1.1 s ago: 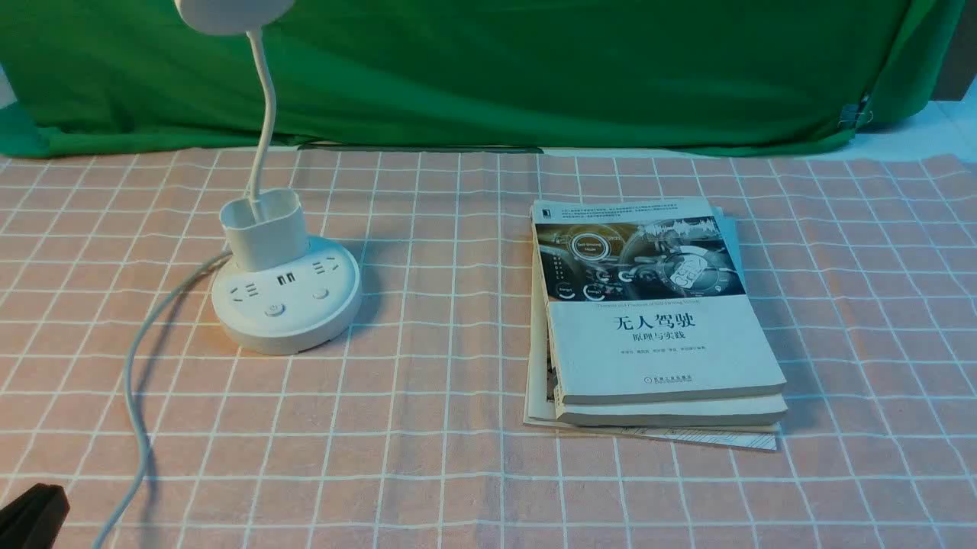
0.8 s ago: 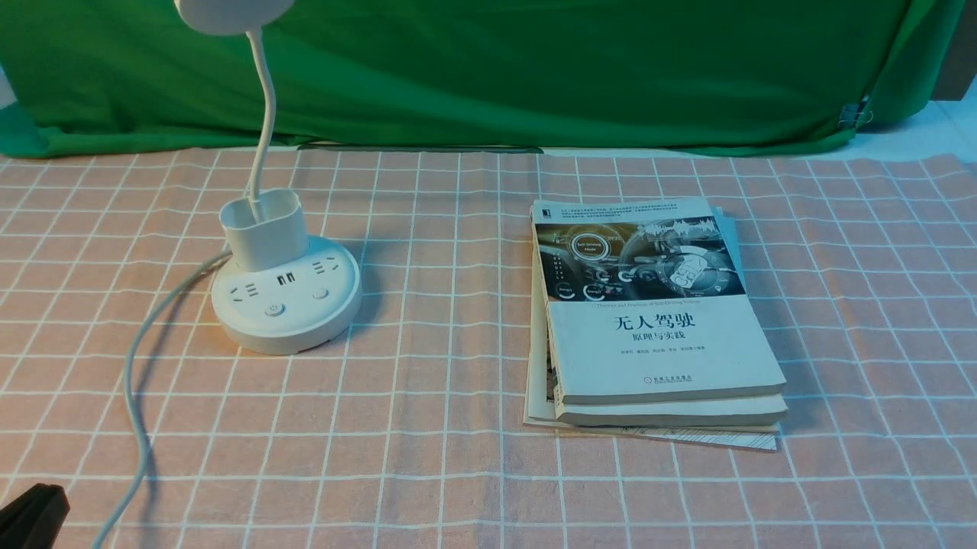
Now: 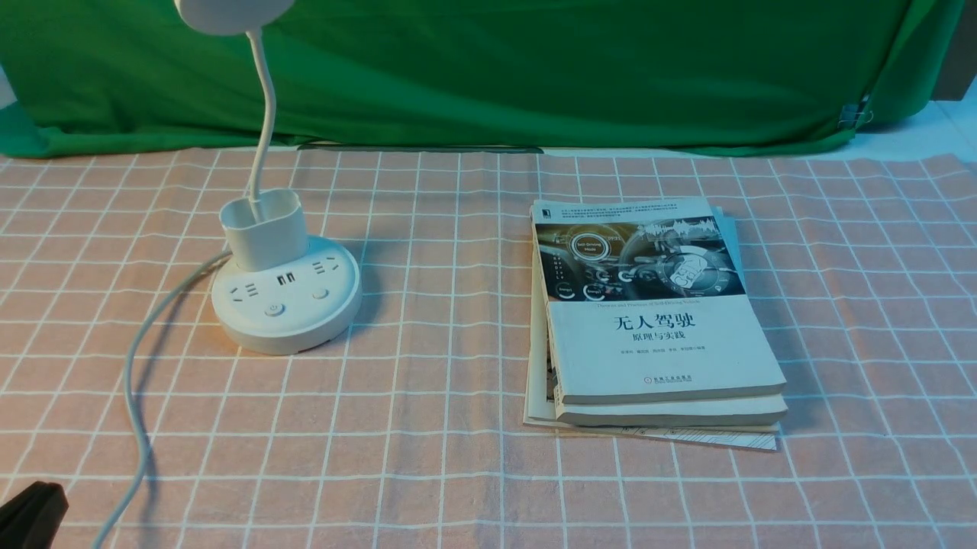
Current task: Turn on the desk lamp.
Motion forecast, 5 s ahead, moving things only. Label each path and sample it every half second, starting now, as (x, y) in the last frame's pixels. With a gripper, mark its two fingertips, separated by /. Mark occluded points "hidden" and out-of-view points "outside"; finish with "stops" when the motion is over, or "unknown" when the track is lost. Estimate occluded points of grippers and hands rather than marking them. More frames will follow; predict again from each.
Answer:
robot's left gripper: (51, 483)/(55, 484) outside outside (145, 304)/(148, 303) (309, 275)/(311, 275) (332, 270)/(334, 271) (337, 277)/(339, 277) (326, 226)/(328, 226) (279, 273)/(282, 274) (131, 364)/(135, 365) (71, 360)/(75, 362)

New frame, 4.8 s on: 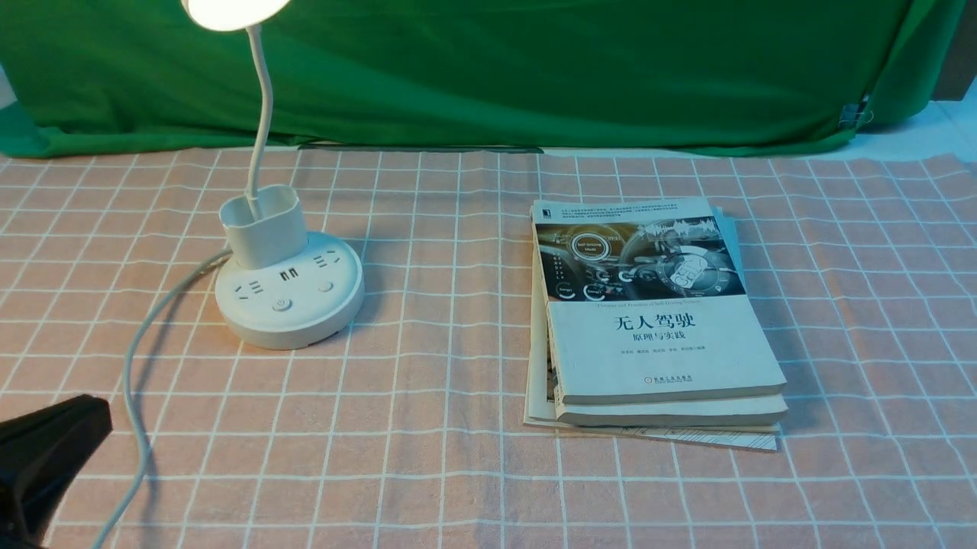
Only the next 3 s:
robot's left gripper: (106, 398)/(110, 399) outside (10, 476)/(14, 476) stops

